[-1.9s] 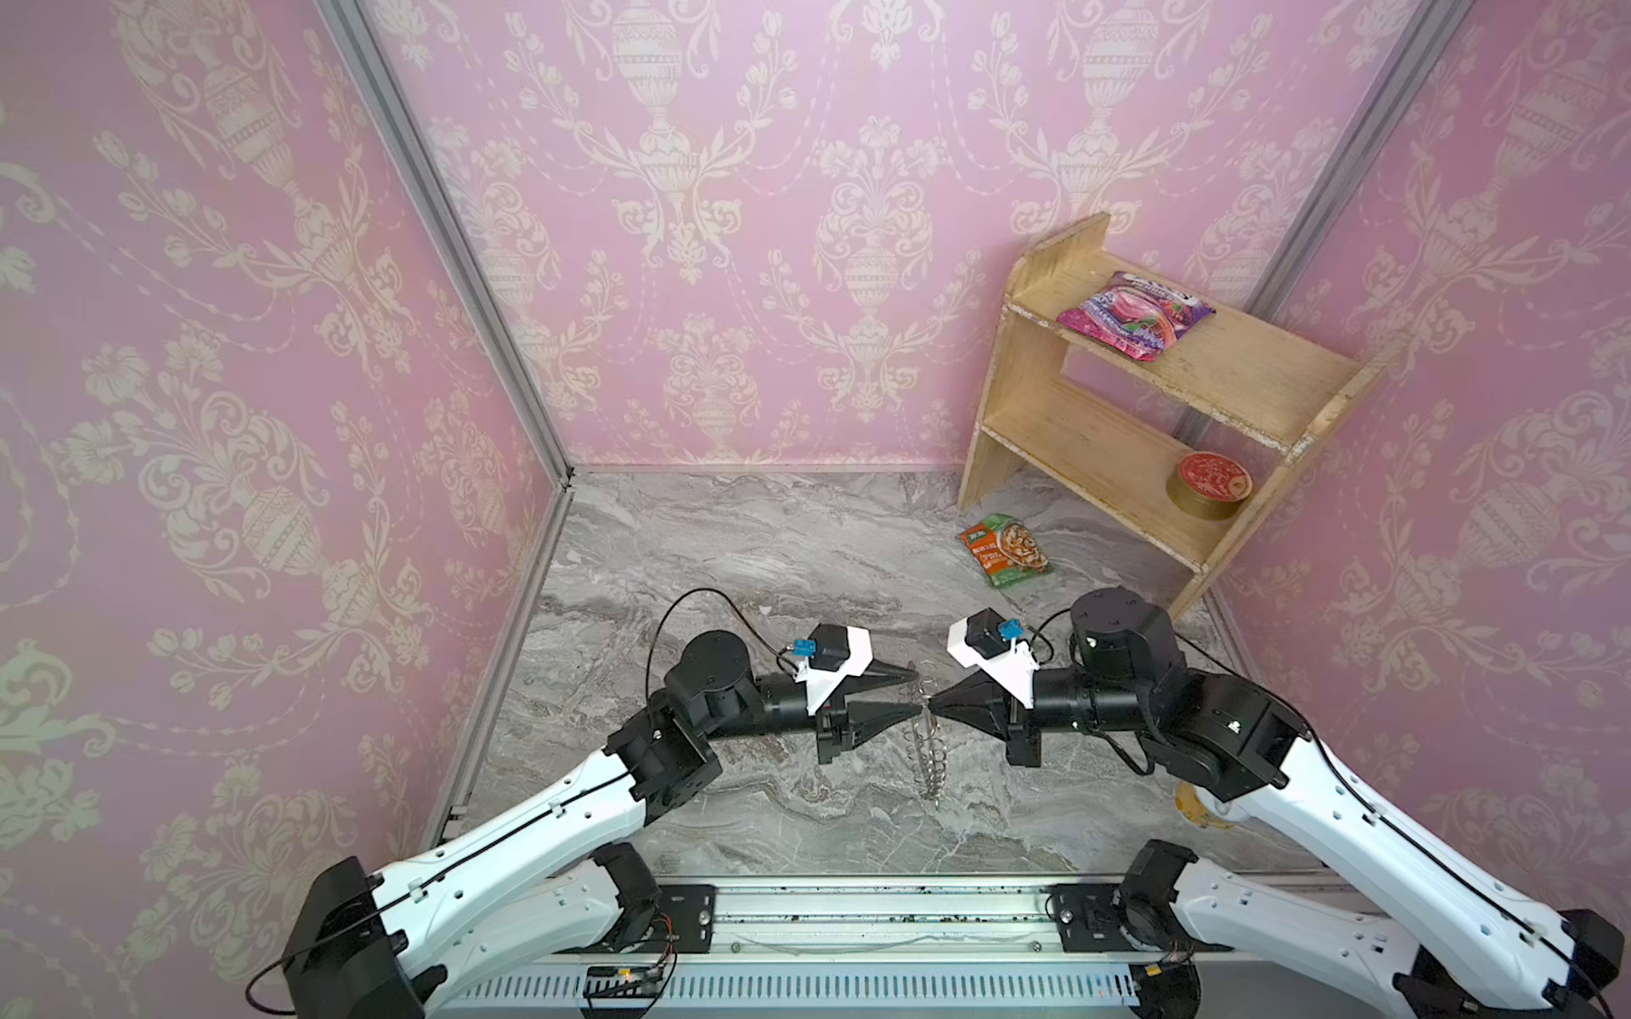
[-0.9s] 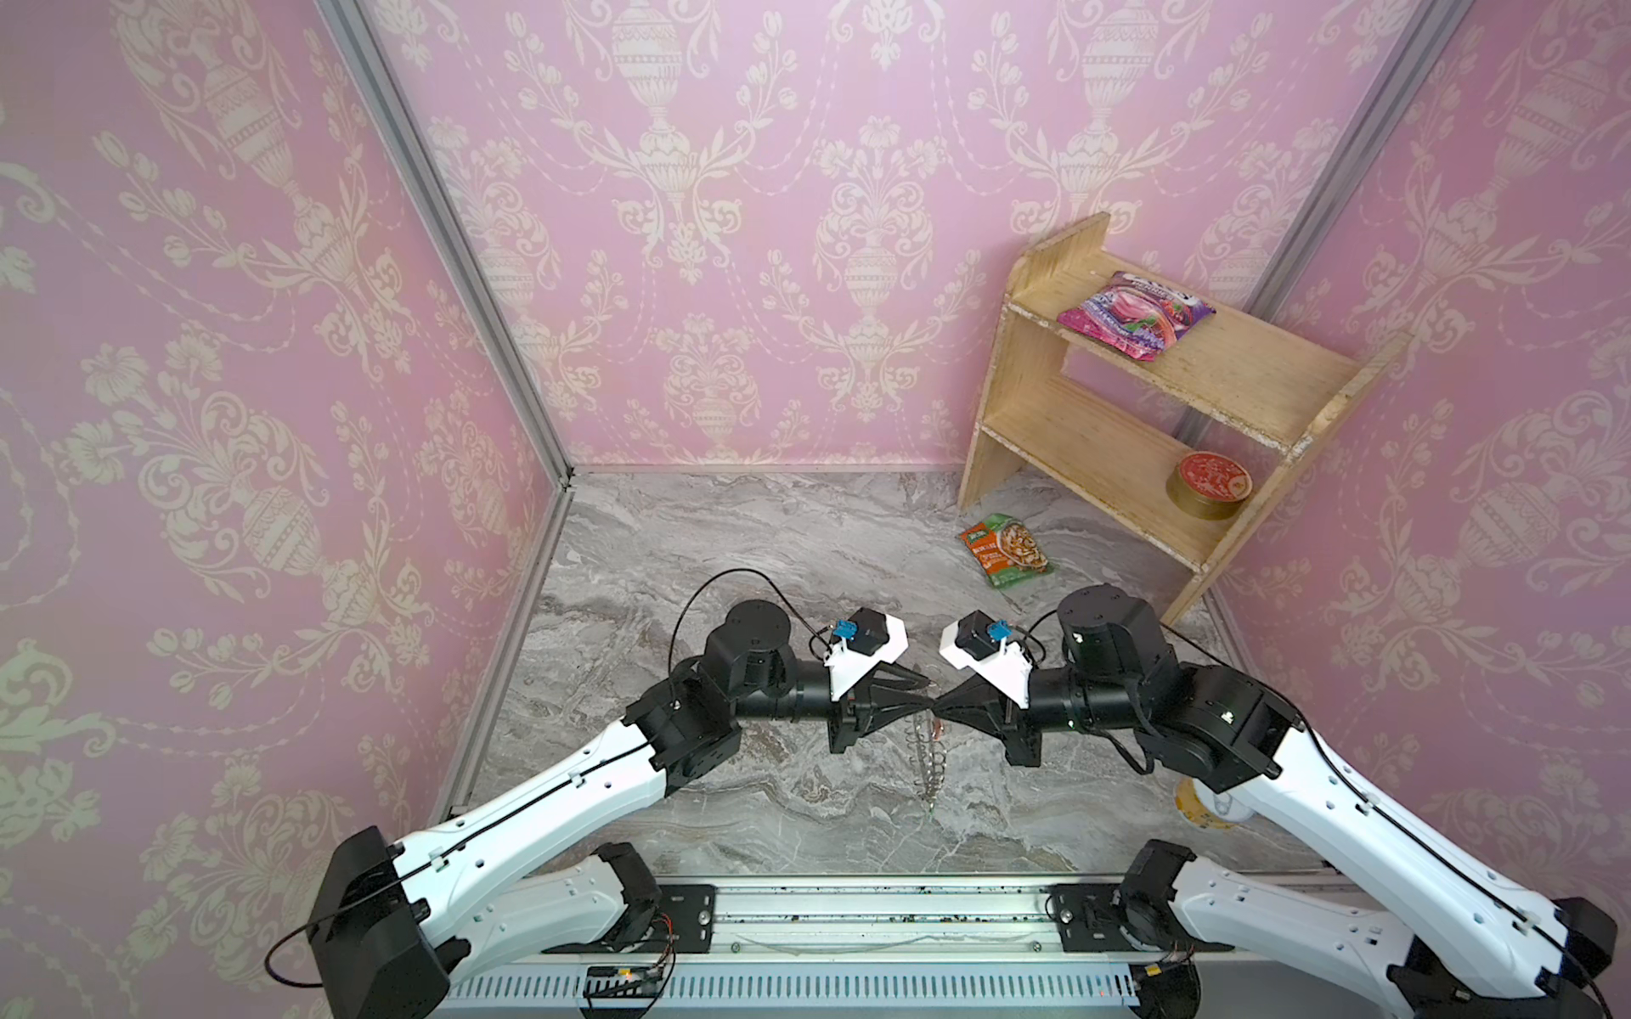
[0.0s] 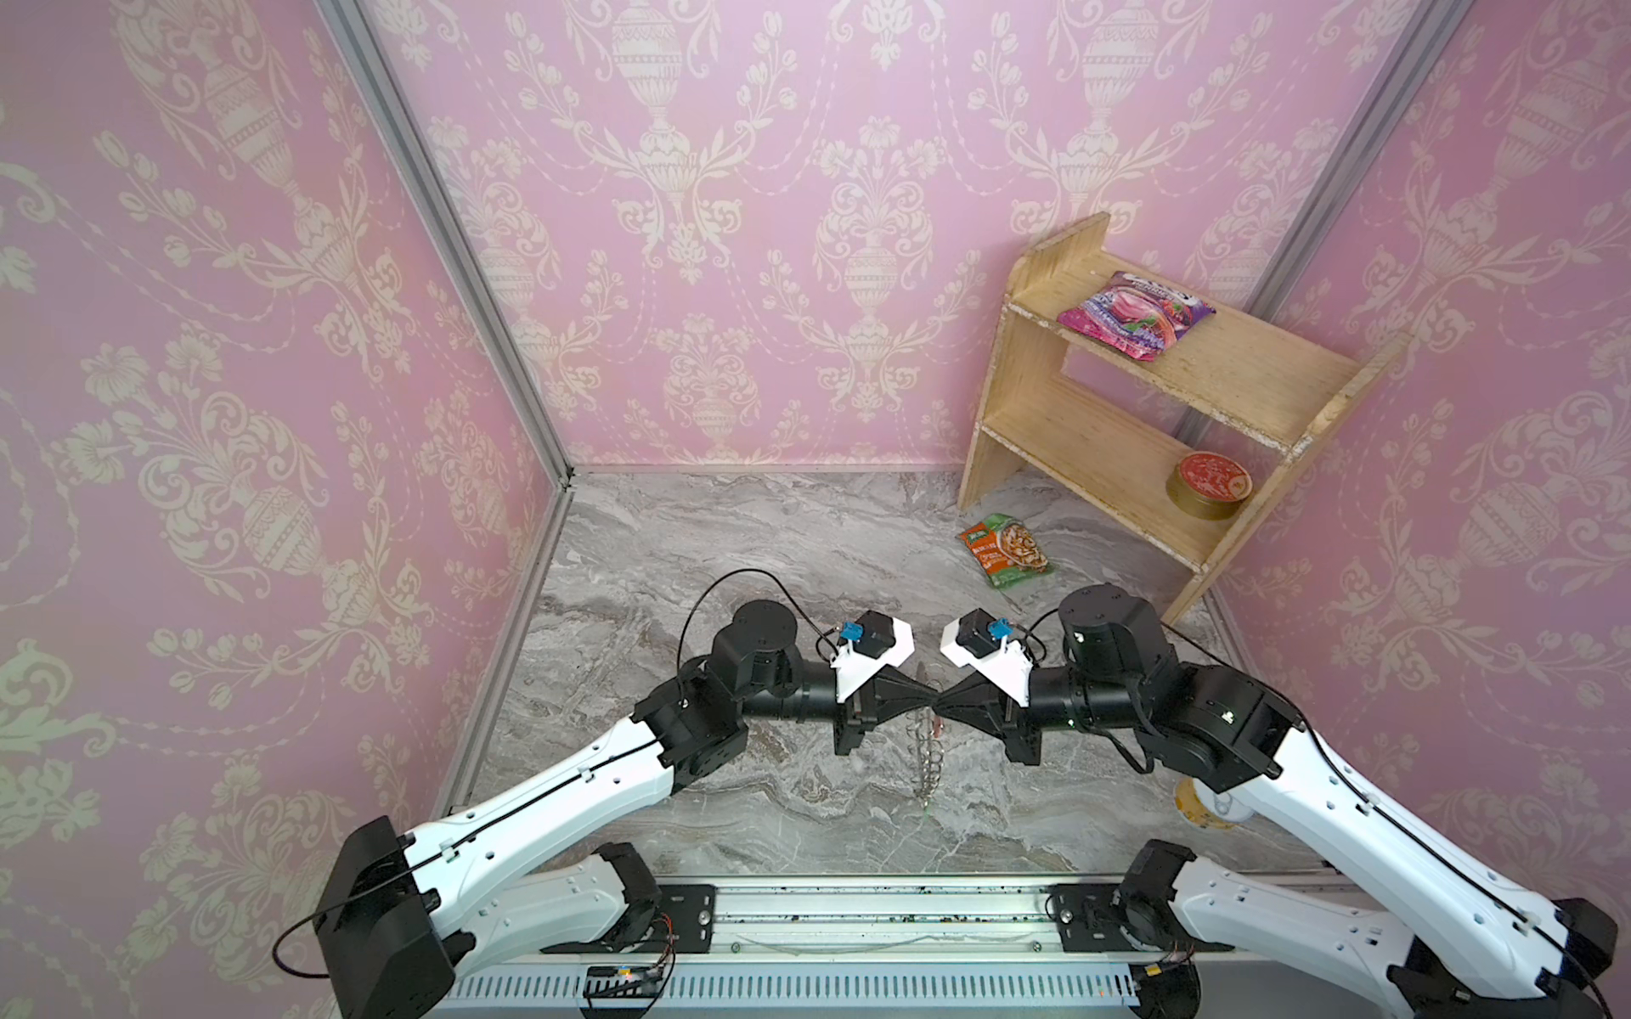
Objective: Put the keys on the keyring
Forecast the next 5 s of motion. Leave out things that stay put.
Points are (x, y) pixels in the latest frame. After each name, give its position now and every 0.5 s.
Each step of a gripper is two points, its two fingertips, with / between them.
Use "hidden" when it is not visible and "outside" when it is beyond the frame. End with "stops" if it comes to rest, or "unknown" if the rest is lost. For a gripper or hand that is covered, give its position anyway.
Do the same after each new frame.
large metal keyring disc: (925, 729) (921, 723) (918, 718) (916, 713) (889, 703) (879, 693) (893, 687) (911, 698) (920, 705) stops
key with green tag: (922, 802) (921, 797) (919, 791) (918, 785) (898, 773) (894, 762) (907, 759) (907, 772) (897, 781) (918, 782) (922, 792)
key with red tag: (935, 721) (932, 710) (928, 702) (924, 695) (915, 687) (905, 678) (903, 674) (920, 680) (931, 685) stops
robot's left gripper: (936, 697)/(936, 698) (932, 685)/(932, 685) (934, 682)/(934, 682) (925, 674)/(925, 674) (923, 655)/(923, 655) (915, 641)/(915, 641) (916, 648)/(916, 648) (925, 663)/(925, 663) stops
robot's right gripper: (933, 707)/(933, 705) (937, 712)/(941, 693) (940, 698)/(940, 695) (932, 696)/(932, 696) (913, 683)/(913, 683) (910, 720)/(915, 700) (951, 699)/(958, 674) (942, 678)/(944, 668) (934, 677)/(934, 673) stops

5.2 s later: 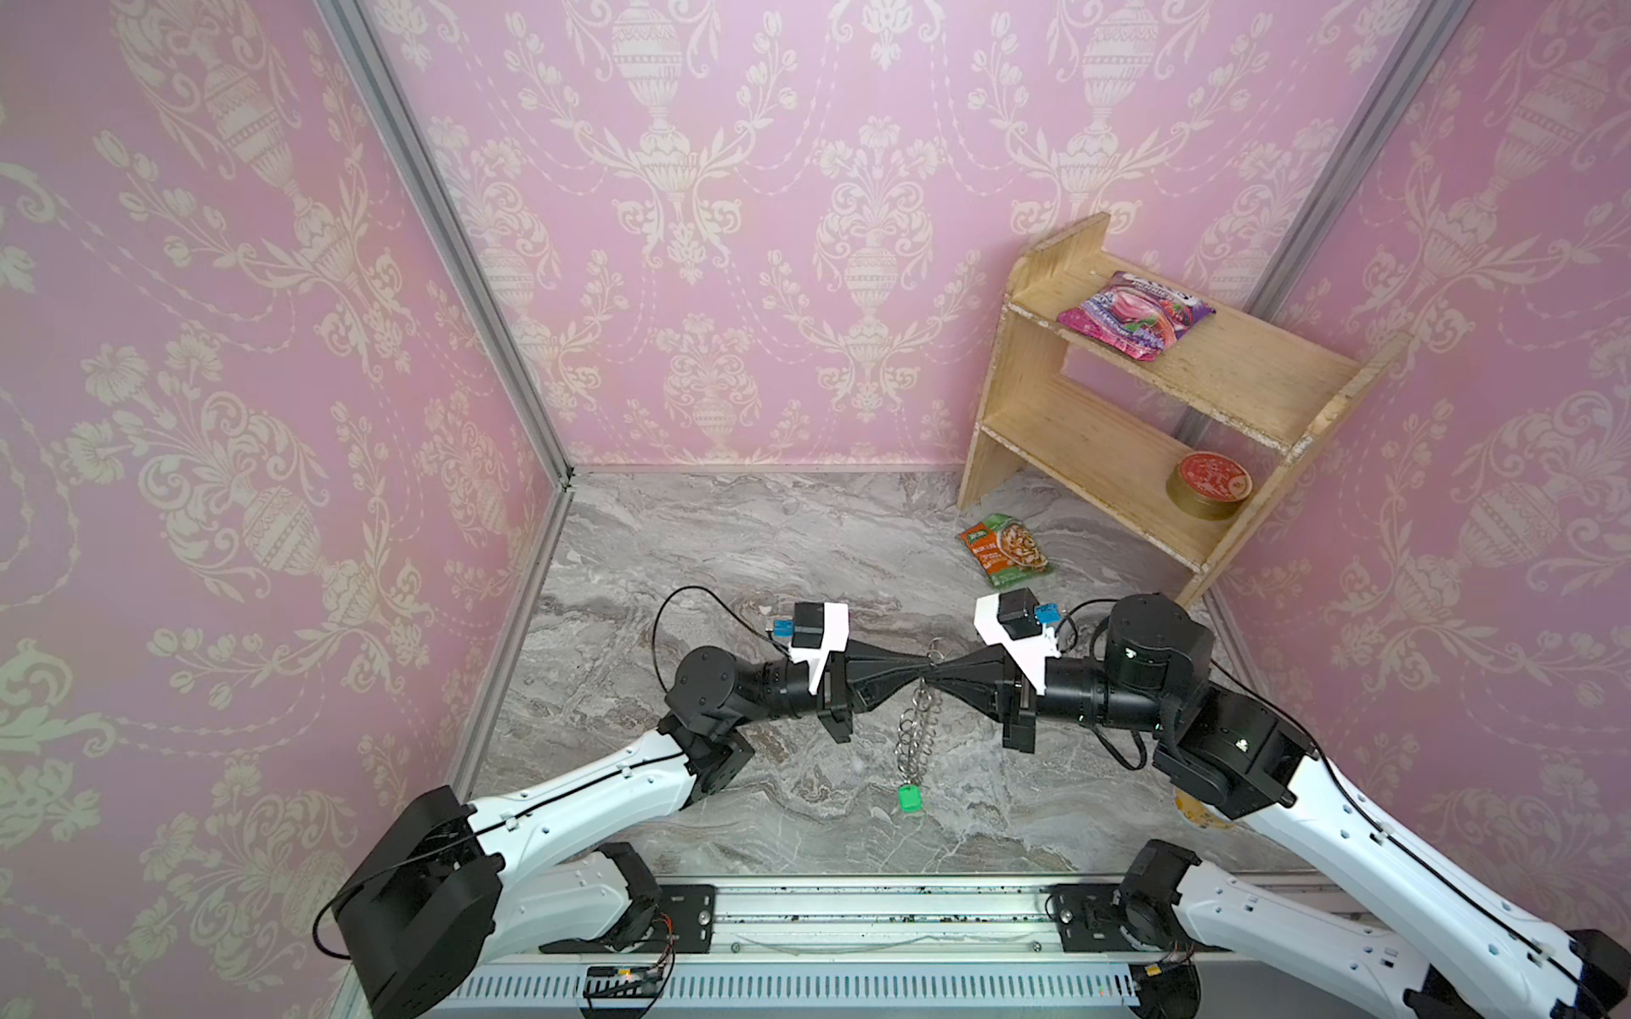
robot's left gripper: (929, 664)/(929, 665) (935, 655)/(938, 669) (939, 679)/(942, 695) (944, 685)/(945, 695) (946, 693)/(946, 694) (950, 686)/(950, 686) (948, 681)/(948, 681) stops
robot's right gripper: (925, 676)/(925, 676) (938, 691)/(938, 691) (939, 697)/(939, 697) (941, 699)/(941, 699) (943, 705)/(944, 701) (950, 703)/(952, 694) (954, 704)/(957, 689) (960, 704)/(964, 687) (947, 703)/(951, 686) (939, 699)/(941, 687) (944, 697)/(944, 697)

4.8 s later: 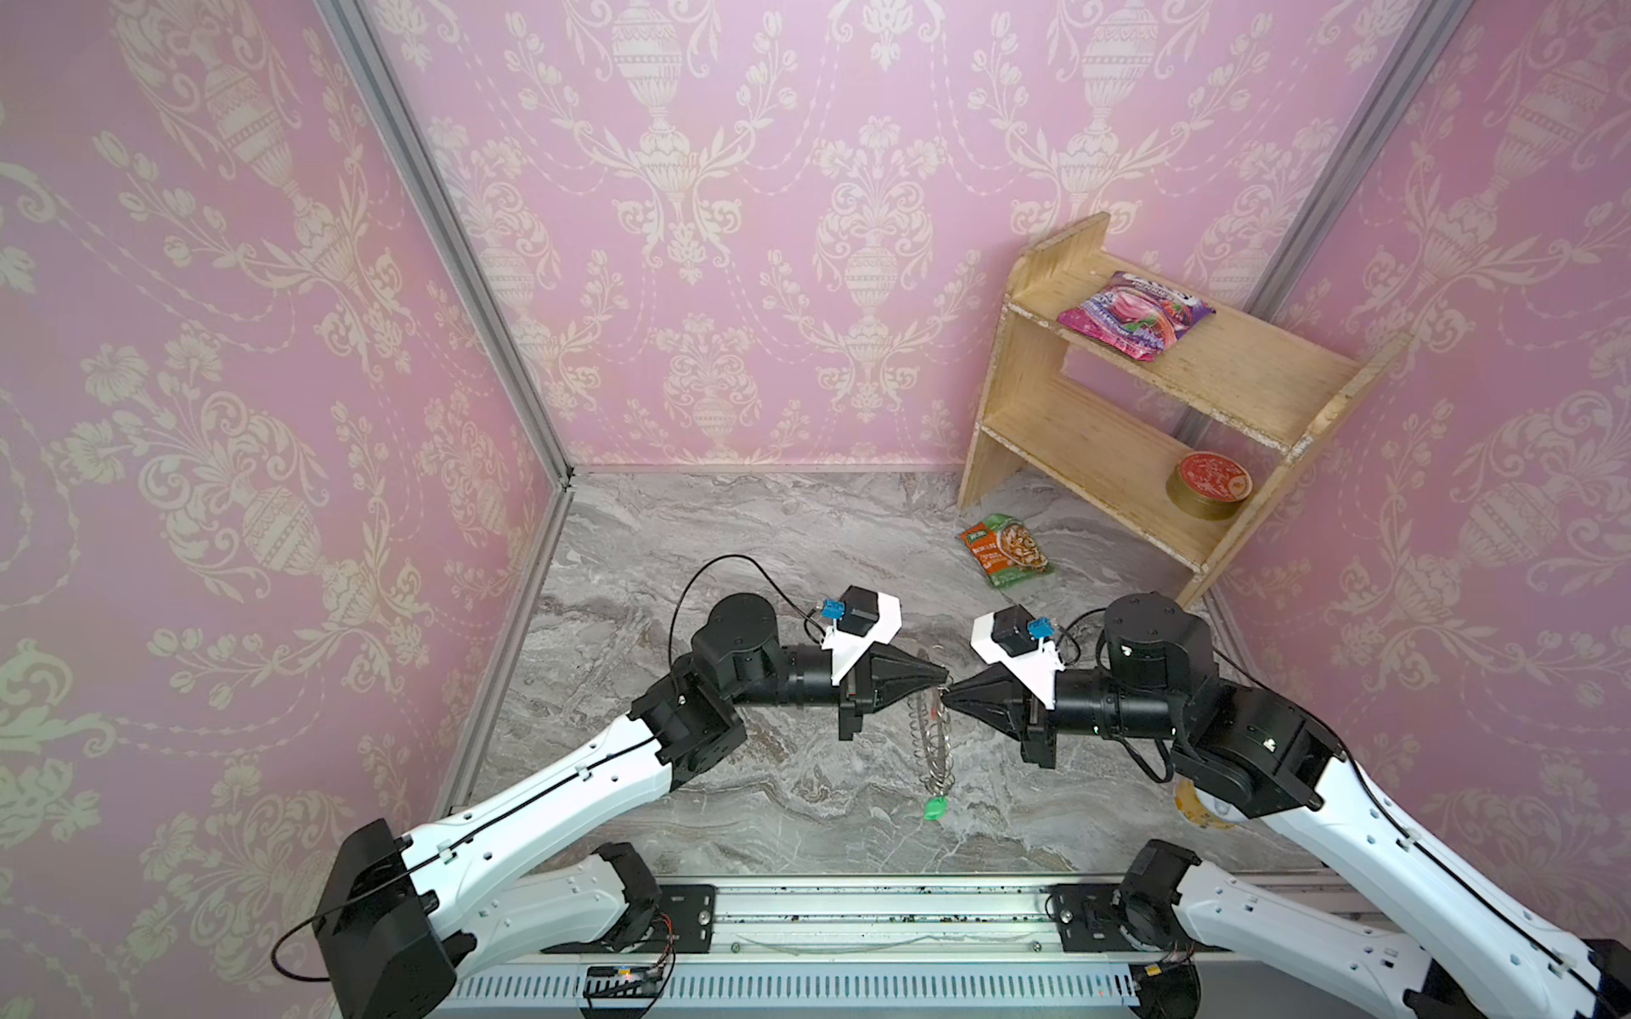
large metal keyring disc: (930, 718) (922, 713) (894, 718) (900, 695) (886, 697) (897, 706) (909, 673) (917, 666) (927, 685) (940, 713) (941, 716)
key with green tag: (935, 808) (948, 787) (917, 790) (835, 758) (829, 753) (850, 782) (901, 743) (921, 742) (930, 768) (944, 798) (956, 795)
key with red tag: (933, 701) (933, 701) (912, 701) (943, 671) (928, 678) (932, 680) (940, 675) (952, 671) stops
robot's left gripper: (944, 675)/(944, 675) (943, 671)/(943, 671) (935, 664)/(935, 664) (925, 644)/(925, 645) (928, 641)/(928, 642) (929, 642)/(929, 643) (929, 643)/(929, 643) (929, 644)/(929, 645) (932, 648)/(932, 648) (938, 655)/(938, 655) (926, 639)/(927, 674)

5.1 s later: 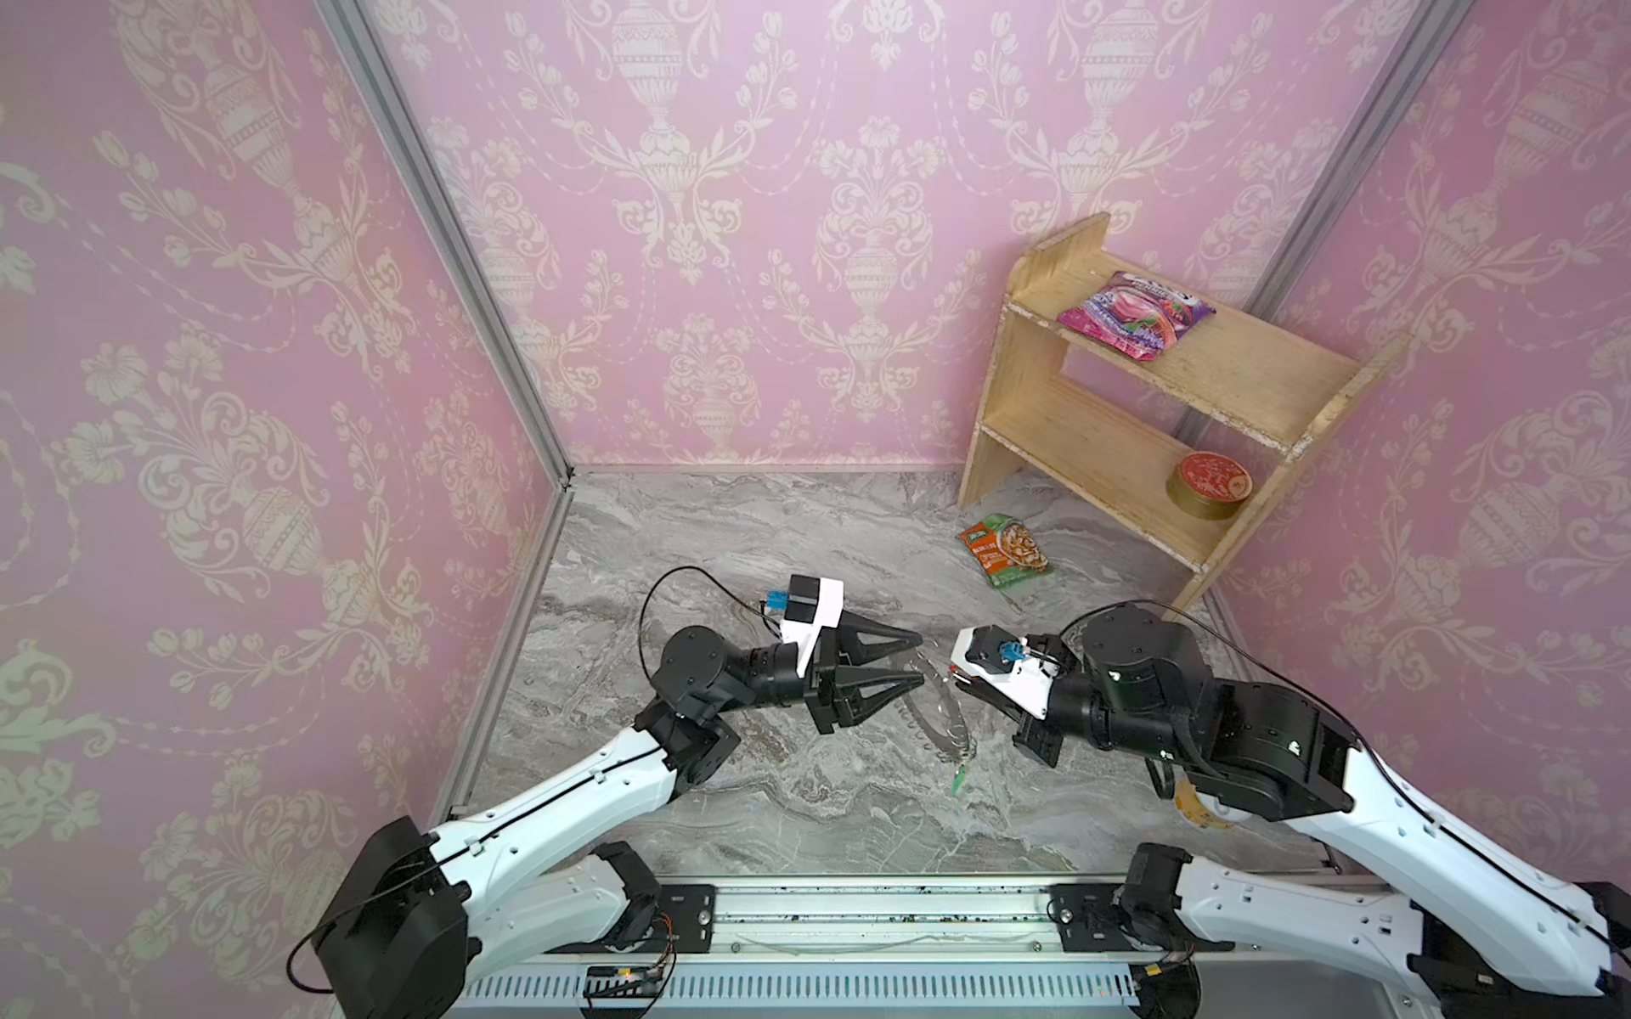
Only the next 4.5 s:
large metal keyring disc: (935, 703) (920, 721) (864, 721) (873, 727) (883, 733) (892, 739) stops
key with green tag: (958, 777) (971, 762) (882, 782) (867, 780) (853, 777) (839, 774) stops
key with red tag: (958, 675) (928, 683) (872, 688) hidden hidden hidden hidden (971, 777) stops
robot's left gripper: (918, 640)/(921, 677) (861, 644)/(880, 679) (808, 650)/(837, 684) (803, 655)/(834, 689) (800, 654)/(834, 686) (783, 654)/(822, 682) (747, 642)/(802, 665) (699, 611)/(769, 628) (645, 610)/(714, 613) (631, 616)/(697, 618)
robot's right gripper: (959, 681)/(959, 681) (933, 691)/(933, 691) (882, 702)/(882, 702) (899, 723)/(899, 723) (934, 767)/(934, 767) (953, 792)/(969, 782) (976, 725)/(1015, 712) (1022, 630)/(1081, 624) (1035, 629)/(1096, 624) (1033, 611)/(1092, 606)

